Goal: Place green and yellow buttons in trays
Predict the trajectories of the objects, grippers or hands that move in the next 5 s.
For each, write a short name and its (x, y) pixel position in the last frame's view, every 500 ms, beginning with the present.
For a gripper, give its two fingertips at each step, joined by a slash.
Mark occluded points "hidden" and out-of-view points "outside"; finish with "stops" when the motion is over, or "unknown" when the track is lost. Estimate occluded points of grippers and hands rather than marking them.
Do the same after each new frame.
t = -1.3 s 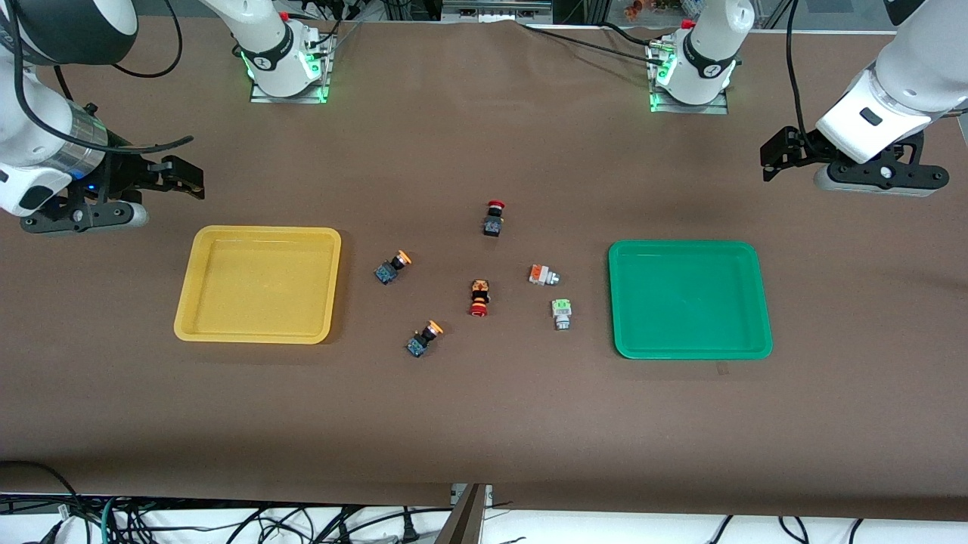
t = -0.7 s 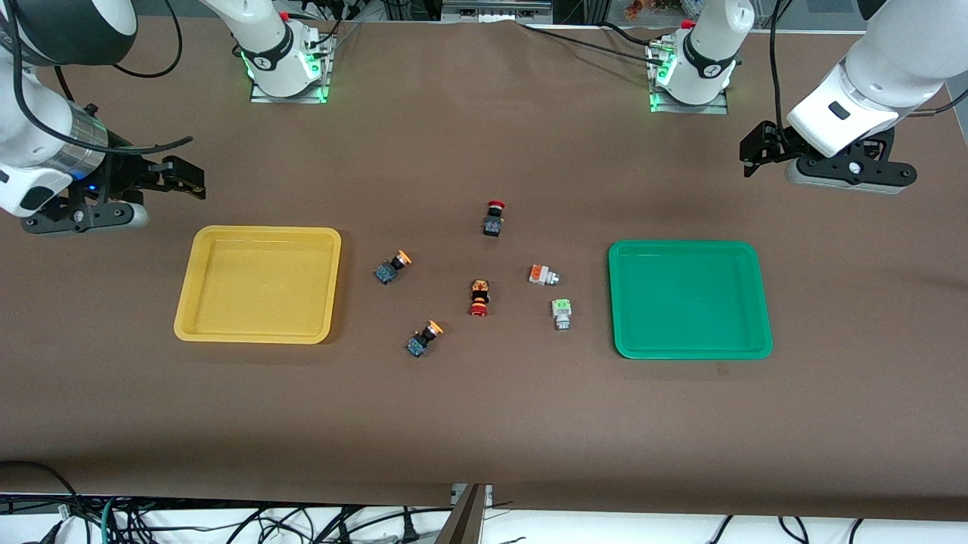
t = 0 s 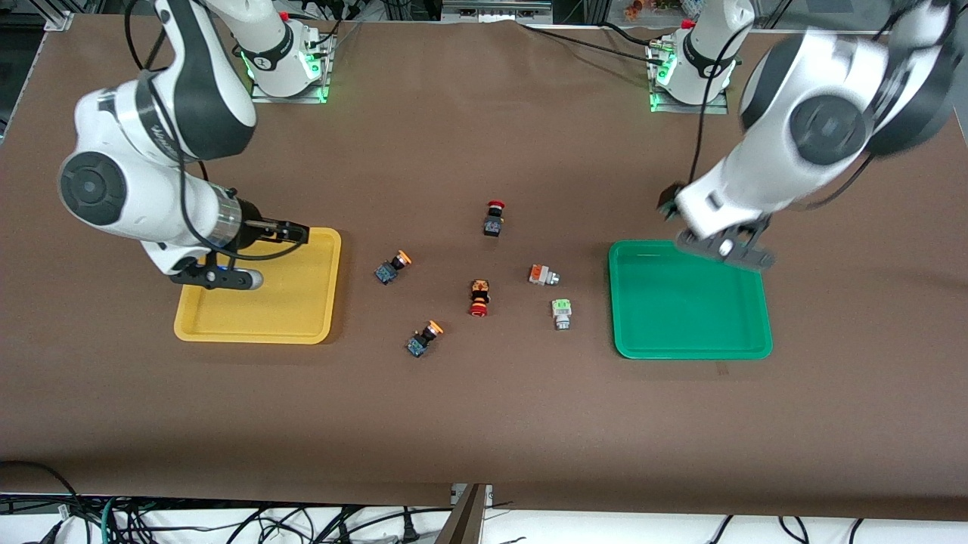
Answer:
yellow-capped button: (392, 267) (392, 267) (392, 267) (391, 267) (348, 264) (311, 262) (292, 266) (280, 267) stops
green and white button: (561, 313) (561, 313) hidden hidden hidden hidden hidden (676, 310) stops
robot's left gripper: (673, 211)/(726, 225) (590, 325)/(635, 331) (546, 332)/(587, 333) (541, 315)/(570, 316) (550, 314)/(568, 315) (629, 313)/(648, 316) (664, 308)/(686, 314) (574, 284)/(616, 294) (524, 274)/(564, 282) stops
robot's right gripper: (255, 233)/(302, 238) (337, 246)/(378, 259) (365, 256)/(397, 277) (381, 259)/(407, 283) (381, 271)/(393, 282) (273, 258)/(291, 266) (265, 265)/(282, 269) (261, 272)/(298, 283) (346, 298)/(372, 328) (397, 339)/(412, 372) (409, 334)/(426, 365)

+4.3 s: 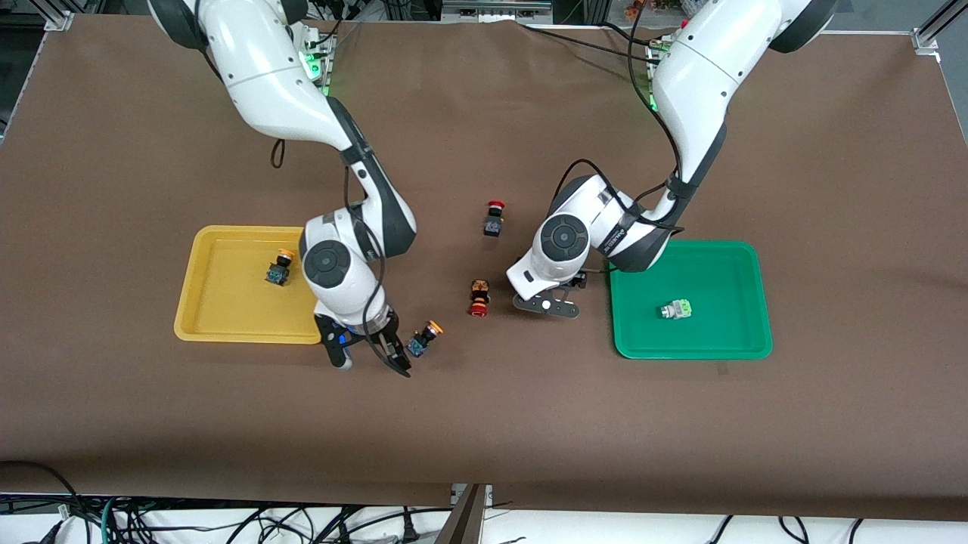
yellow-capped button: (423, 338) (420, 334) (417, 329) (398, 318) (345, 293) (309, 276) stops
robot's left gripper: (527, 275)/(566, 282) (523, 270)/(561, 278) (538, 275)/(565, 281) (608, 287)/(637, 297) (671, 287)/(702, 300) (691, 272)/(740, 289) (746, 240)/(811, 250) (816, 240)/(879, 241) (803, 190)/(866, 192) (800, 203)/(862, 205) (796, 202)/(858, 204)
robot's right gripper: (390, 331)/(406, 365) (406, 335)/(422, 367) (407, 336)/(421, 361) (380, 325)/(391, 338) (312, 295)/(327, 304) (294, 286)/(311, 293) (257, 278)/(298, 291) (123, 225)/(175, 237) (89, 185)/(147, 192) (109, 180)/(165, 179) (101, 189)/(157, 187)

